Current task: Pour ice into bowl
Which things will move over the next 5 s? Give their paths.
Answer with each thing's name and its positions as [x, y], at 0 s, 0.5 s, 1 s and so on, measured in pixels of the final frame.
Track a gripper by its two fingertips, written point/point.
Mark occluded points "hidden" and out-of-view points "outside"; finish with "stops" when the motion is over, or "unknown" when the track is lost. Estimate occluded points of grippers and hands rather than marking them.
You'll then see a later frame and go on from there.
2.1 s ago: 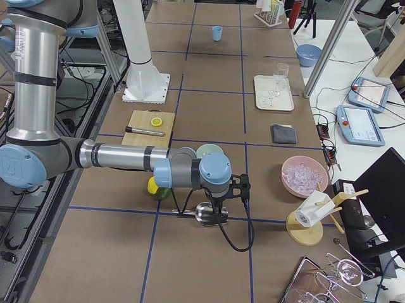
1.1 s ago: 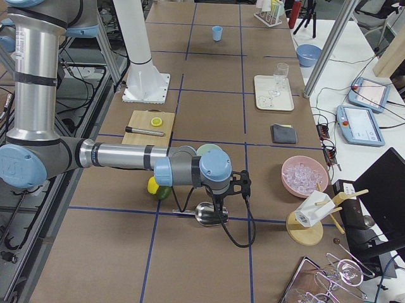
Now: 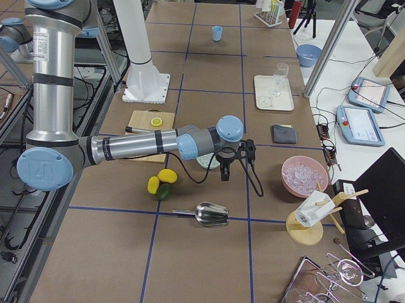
pale green bowl: [209, 156] [210, 156] [211, 151] [210, 143] [212, 132] [223, 104] [219, 86] [217, 75] [218, 73] stops
robot's left gripper: outside/[228, 3] [226, 0]/[225, 5] outside/[225, 5] [226, 1]/[225, 5] [224, 8]/[222, 13] [223, 10]/[221, 14] [222, 13]/[220, 18] [222, 13]/[220, 18] [222, 13]/[220, 18] [221, 13]/[219, 18] [215, 14]/[214, 19]
robot's right gripper: [222, 154]/[223, 173] [216, 153]/[214, 170] [211, 159]/[209, 175] [208, 164]/[208, 168] [207, 145]/[207, 146] [220, 113]/[220, 113] [217, 85]/[217, 86] [214, 83]/[213, 84] [214, 80]/[214, 80] [217, 76]/[216, 76] [219, 65]/[217, 71]

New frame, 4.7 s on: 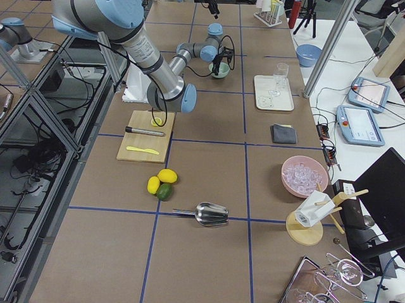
robot's left gripper: [220, 13]/[218, 18] [212, 17]/[212, 22] [208, 25]/[207, 30] [210, 26]/[210, 31] [214, 27]/[214, 33] [216, 28]/[216, 34] [217, 30]/[218, 36] [219, 29]/[219, 35] stops
robot's right gripper: [217, 72]/[216, 75] [221, 60]/[218, 70] [226, 59]/[221, 70] [227, 63]/[222, 74] stops

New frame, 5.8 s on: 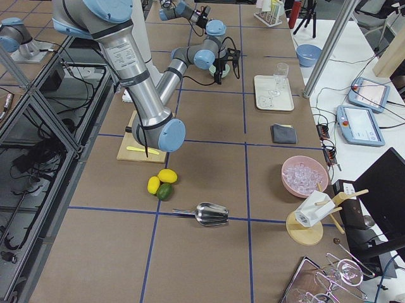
light blue cup: hidden hidden hidden hidden [225, 45] [226, 43] [228, 40] [230, 37] [229, 38] [228, 41] [226, 43]
robot's left gripper: [223, 30]/[221, 36] [225, 38]/[222, 44] [227, 43]/[223, 51] [228, 45]/[224, 54] [230, 42]/[226, 51] [232, 41]/[227, 48] [234, 38]/[230, 43] [235, 35]/[232, 39] [235, 35]/[232, 38] [234, 37]/[229, 43] [232, 38]/[228, 47]

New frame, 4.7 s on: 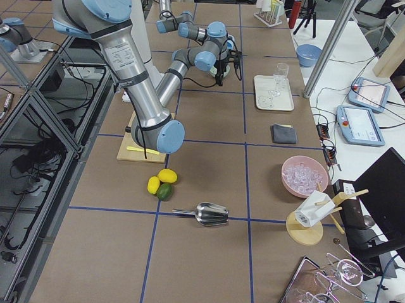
light blue cup: [227, 42] [226, 43] [225, 41] [223, 34] hidden hidden hidden [223, 30] [222, 31] stops
robot's left gripper: [233, 38]/[229, 45] [231, 38]/[227, 48] [230, 37]/[226, 47] [227, 29]/[224, 38] [224, 27]/[221, 35] [222, 29]/[219, 36] [223, 24]/[222, 30] [225, 27]/[224, 32] [225, 30]/[225, 34] [224, 31]/[224, 35] [223, 33]/[222, 37]

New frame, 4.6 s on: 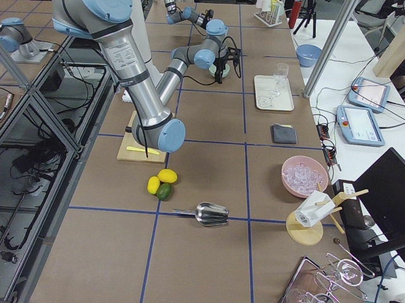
robot's left gripper: [224, 31]/[224, 36] [223, 33]/[222, 37] [222, 32]/[221, 37] [220, 32]/[219, 37] [218, 32]/[216, 38] [214, 28]/[212, 34] [209, 22]/[206, 27] [209, 14]/[204, 18] [214, 8]/[208, 13] [223, 2]/[216, 9] outside/[222, 6]
robot's right gripper: [223, 70]/[220, 83] [224, 70]/[220, 83] [224, 70]/[220, 83] [224, 70]/[220, 83] [222, 70]/[218, 83] [222, 68]/[219, 79] [224, 65]/[222, 76] [221, 67]/[219, 77] [218, 70]/[216, 79] [216, 74]/[216, 77] [216, 70]/[216, 70]

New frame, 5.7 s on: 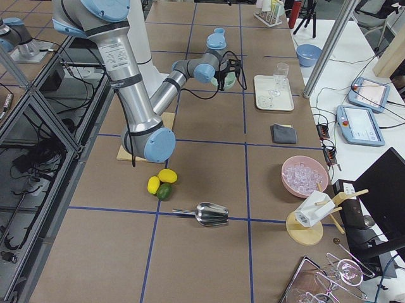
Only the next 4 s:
pale green bowl: [224, 80] [221, 112] [218, 145] [217, 163] [217, 166] [217, 169] hidden hidden hidden
robot's left gripper: outside/[231, 4] outside/[231, 3] outside/[233, 2] outside/[233, 1] outside/[233, 1] outside/[233, 0] outside outside outside
robot's right gripper: [222, 88]/[222, 89] [223, 127]/[224, 128] [220, 161]/[221, 162] [218, 174]/[219, 176] [220, 165]/[221, 181] [222, 173]/[227, 192] [217, 186]/[222, 207] [215, 189]/[218, 211] [216, 188]/[218, 211]

